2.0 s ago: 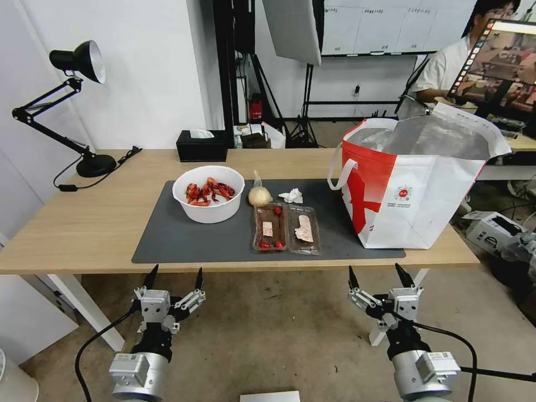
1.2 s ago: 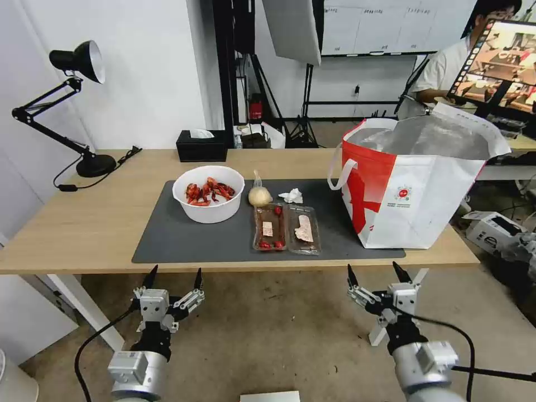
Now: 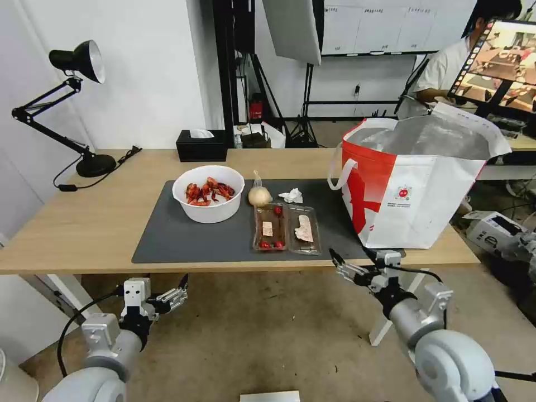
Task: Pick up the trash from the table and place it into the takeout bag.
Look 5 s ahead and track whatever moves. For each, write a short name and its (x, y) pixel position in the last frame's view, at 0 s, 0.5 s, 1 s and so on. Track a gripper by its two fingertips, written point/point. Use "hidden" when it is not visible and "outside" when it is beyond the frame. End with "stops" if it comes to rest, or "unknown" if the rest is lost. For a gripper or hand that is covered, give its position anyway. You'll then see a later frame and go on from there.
robot's left gripper: (147, 276)/(187, 275) (146, 279)/(186, 278) (143, 287)/(183, 286) (141, 288)/(181, 286) (143, 289)/(182, 287) (143, 290)/(182, 288) (143, 292)/(182, 289) (142, 291)/(181, 289) stops
robot's right gripper: (365, 249)/(332, 251) (327, 250)/(310, 229) (299, 260)/(288, 232) (300, 258)/(291, 229) (301, 259)/(292, 230) (301, 259)/(292, 229) (299, 257)/(290, 228) (299, 256)/(291, 227) (304, 251)/(295, 222) (314, 239)/(302, 211) (313, 225)/(300, 198)

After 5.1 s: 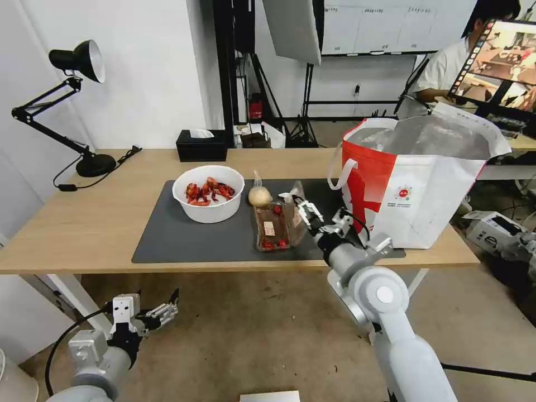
clear plastic clamshell box: (281, 221) (272, 225) stops
robot's left gripper: (138, 293)/(178, 290) (138, 295)/(178, 292) (133, 292)/(174, 289) (133, 284)/(174, 282) (157, 260)/(192, 255) (172, 244)/(201, 241) (187, 245)/(210, 239) (200, 240)/(220, 231) (213, 232)/(230, 220) (229, 229)/(246, 217) (242, 229)/(260, 217)
robot's right gripper: (308, 223)/(296, 197) (277, 228)/(261, 203) (281, 211)/(262, 191) (281, 180)/(260, 193) (271, 197)/(265, 201) (268, 206)/(268, 206) (262, 206)/(262, 206) (263, 205)/(263, 205) (264, 206)/(264, 206) (266, 204)/(266, 204) (272, 203)/(272, 203)

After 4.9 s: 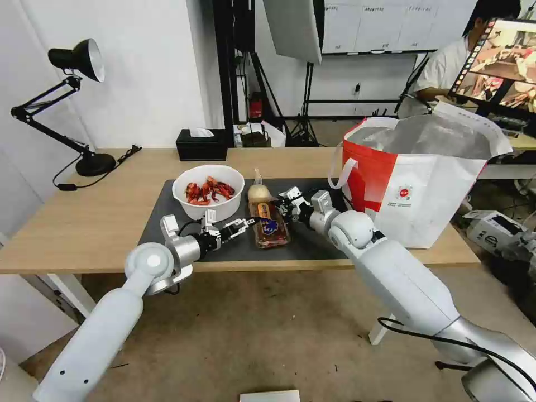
clear plastic clamshell box: (269, 223) (269, 223) (268, 224) (267, 223) (267, 223) (265, 218) (260, 193) (267, 151) (323, 89) (393, 70) (413, 104)
robot's left gripper: (241, 229)/(258, 217) (239, 233)/(260, 222) (247, 233)/(268, 222) (249, 233)/(268, 225) (256, 234)/(263, 231) (258, 230)/(258, 229) (252, 215)/(253, 214) (247, 164)/(248, 164) (308, 106)/(308, 106) (392, 87)/(392, 87) (398, 129)/(398, 129)
robot's right gripper: (272, 202)/(272, 202) (271, 204)/(271, 205) (272, 205)/(272, 205) (272, 205)/(272, 205) (273, 207)/(273, 207) (273, 205)/(273, 205) (302, 182)/(295, 185) (339, 210)/(314, 219) (355, 242)/(321, 256) (344, 255)/(310, 268) (344, 257)/(310, 270)

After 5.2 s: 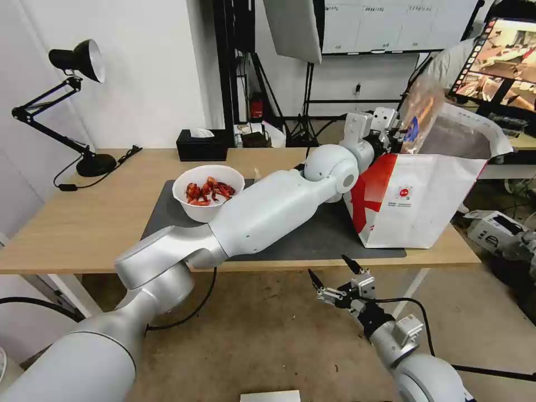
robot's left gripper: (401, 129)/(407, 130) (323, 124)/(357, 127) (230, 167)/(262, 173) (169, 216)/(206, 223) (139, 250)/(178, 250) (148, 249)/(186, 251) (149, 254)/(188, 257) (150, 258)/(189, 261) (149, 259)/(187, 262) (148, 262)/(186, 265) (149, 268)/(187, 270)
robot's right gripper: (344, 257)/(310, 271) (358, 248)/(321, 261) (371, 234)/(330, 243) (379, 231)/(338, 239) (387, 249)/(350, 253) (386, 250)/(349, 254) (385, 251)/(348, 256) (372, 243)/(336, 250) (350, 222)/(316, 232) (310, 202)/(280, 211) (310, 184)/(279, 189)

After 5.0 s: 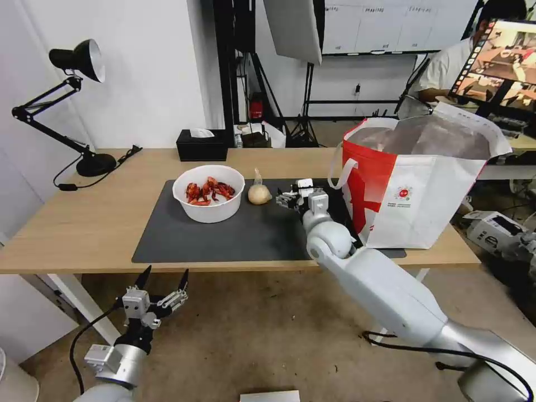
robot's left gripper: (149, 268)/(187, 270) (155, 270)/(194, 274) (156, 272)/(194, 276) (157, 272)/(194, 276) (159, 273)/(197, 278) (157, 270)/(195, 274) (154, 271)/(192, 275) (151, 270)/(190, 273) stops
robot's right gripper: (310, 184)/(279, 189) (310, 190)/(281, 193) (307, 190)/(279, 193) (303, 191)/(280, 193) (297, 192)/(289, 193) (293, 163)/(293, 163) (364, 110)/(363, 110) (403, 109)/(403, 109) (406, 117)/(386, 115) (379, 115)/(339, 115) (358, 183)/(320, 193)

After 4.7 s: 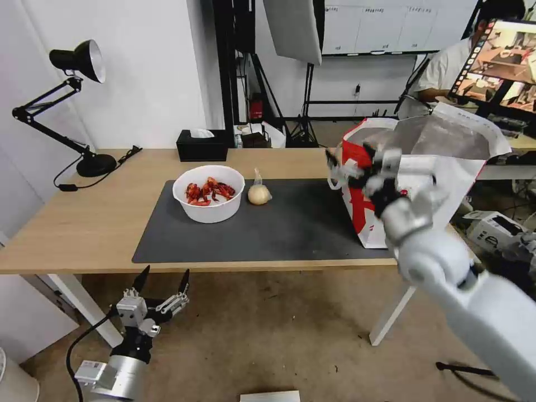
robot's left gripper: (147, 268)/(188, 271) (151, 271)/(192, 274) (150, 279)/(190, 283) (152, 284)/(192, 288) (152, 284)/(191, 287) (151, 283)/(190, 286) stops
robot's right gripper: (366, 142)/(328, 147) (356, 203)/(319, 215) (364, 245)/(327, 255) (373, 262)/(335, 268) (369, 270)/(331, 275) (349, 245)/(314, 252) (306, 178)/(276, 188) (280, 170)/(254, 179) (270, 176)/(246, 187) (268, 182)/(245, 194) (268, 185)/(248, 195)

